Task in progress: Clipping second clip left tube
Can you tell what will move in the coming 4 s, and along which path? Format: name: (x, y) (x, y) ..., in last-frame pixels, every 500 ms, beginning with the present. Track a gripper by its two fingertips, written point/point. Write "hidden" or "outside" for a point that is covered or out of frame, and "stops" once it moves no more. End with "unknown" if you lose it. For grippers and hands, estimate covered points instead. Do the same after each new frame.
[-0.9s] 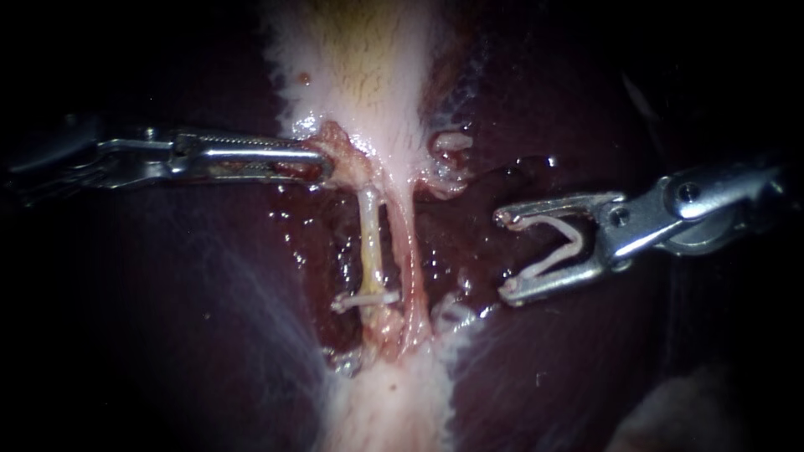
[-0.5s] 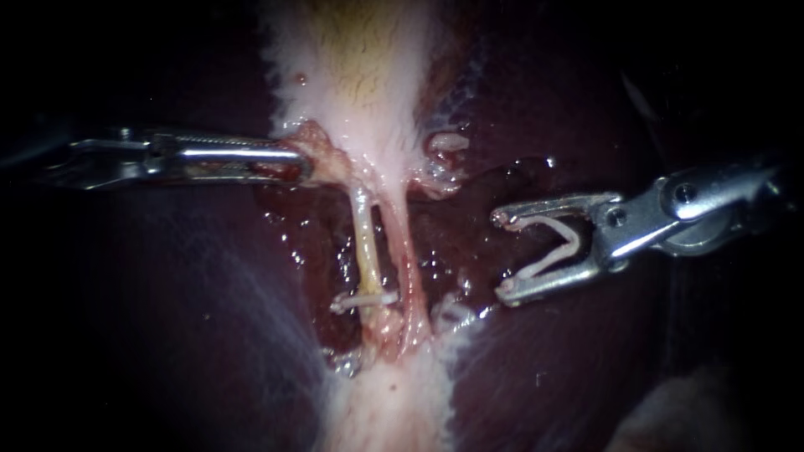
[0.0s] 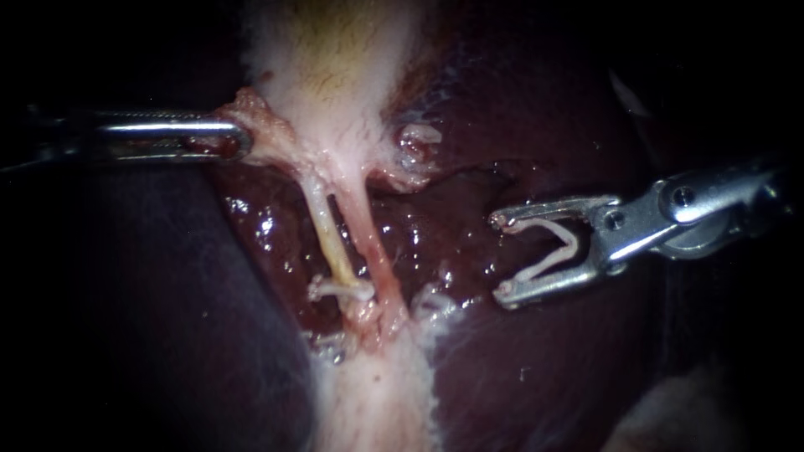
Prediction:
white surgical clip: (540, 255) (461, 272) (401, 277) (374, 271) (351, 283) (333, 311) (314, 352) (310, 349) (314, 339)
yellowish tube with attached tissue: (330, 240) (331, 241) (331, 241) (330, 240) (329, 242) (324, 252) (313, 275) (315, 276) (320, 272)
right gripper: (490, 220)/(496, 299) (416, 240)/(414, 315) (364, 249)/(354, 319) (346, 245)/(333, 309) (327, 257)/(313, 322) (301, 285)/(290, 356) (268, 325)/(273, 401) (266, 338)/(271, 379) (273, 340)/(274, 358)

